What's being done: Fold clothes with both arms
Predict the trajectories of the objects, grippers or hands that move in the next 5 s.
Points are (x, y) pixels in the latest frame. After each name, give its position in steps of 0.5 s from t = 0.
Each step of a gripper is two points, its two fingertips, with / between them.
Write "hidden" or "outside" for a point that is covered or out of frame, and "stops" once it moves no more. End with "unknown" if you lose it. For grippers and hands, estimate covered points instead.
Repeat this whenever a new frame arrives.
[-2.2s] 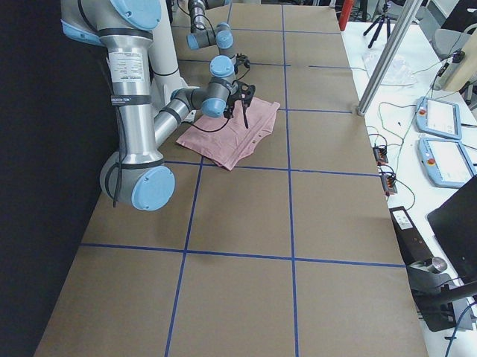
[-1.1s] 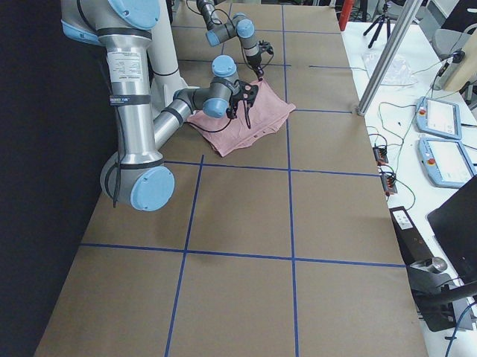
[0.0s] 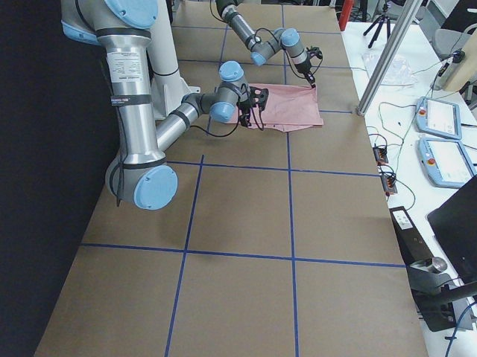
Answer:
robot's left gripper: (312, 88)/(312, 89) (317, 85)/(319, 87) (301, 74)/(305, 80) (265, 68)/(271, 73) (228, 79)/(236, 85) (224, 82)/(233, 89) (228, 81)/(237, 88) (228, 82)/(237, 89) (229, 83)/(236, 89) (232, 86)/(234, 87) (232, 84)/(232, 84)

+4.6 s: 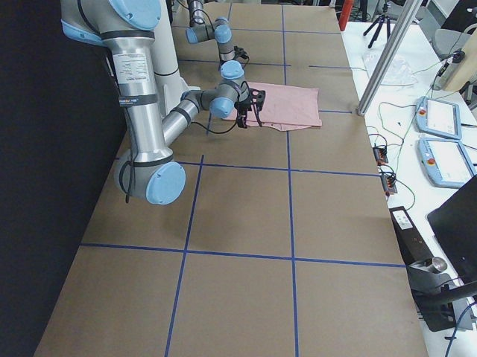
pink shirt: (275, 106) (273, 105) (272, 105) (271, 104) (271, 104) (271, 104) (271, 104) (271, 104) (270, 104) (268, 103) (262, 103)
robot's left gripper: (233, 86)/(233, 87) (232, 82)/(232, 83) (231, 80)/(231, 81) (231, 80)/(231, 80) (231, 80)/(231, 80) (231, 80)/(231, 80) (231, 80)/(231, 80) (231, 80)/(231, 80) (231, 80)/(231, 81) (230, 78)/(230, 78) (220, 76)/(220, 77)
robot's right gripper: (250, 112)/(245, 127) (248, 112)/(244, 128) (233, 109)/(226, 122) (231, 104)/(223, 115) (234, 106)/(225, 116) (234, 109)/(225, 119) (232, 110)/(223, 120) (228, 115)/(226, 118) (228, 114)/(227, 114) (226, 111)/(226, 112) (217, 106)/(217, 107)

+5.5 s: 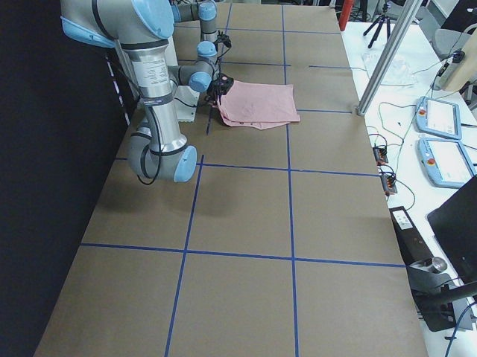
pink shirt: (256, 103) (260, 103) (264, 104) (272, 106) (278, 107) (283, 108) (288, 109) stops
robot's left gripper: (213, 76)/(213, 76) (226, 75)/(226, 75) (240, 77)/(240, 78) (269, 80)/(269, 80) (298, 78)/(300, 80) (301, 71)/(309, 75) (299, 49)/(304, 55) (294, 17)/(295, 25) outside/(284, 2) outside/(278, 6) (279, 2)/(276, 9)
robot's right gripper: (216, 104)/(216, 104) (230, 103)/(230, 103) (243, 103)/(243, 104) (268, 104)/(268, 104) (307, 108)/(305, 111) (321, 106)/(316, 119) (326, 127)/(325, 141) (318, 159)/(325, 176) (293, 196)/(301, 218) (284, 204)/(291, 228) (278, 204)/(285, 228)

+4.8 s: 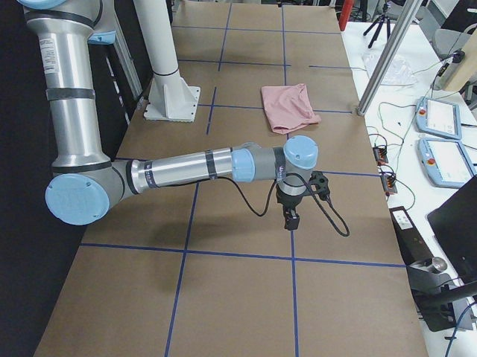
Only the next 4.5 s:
robot's left gripper: (281, 2)/(278, 9) (277, 0)/(274, 7) outside/(266, 4) stops
robot's right gripper: (280, 203)/(287, 227) (275, 207)/(282, 231) (275, 208)/(279, 233) (269, 214)/(272, 239) (264, 231)/(266, 257) (265, 235)/(266, 262) stops

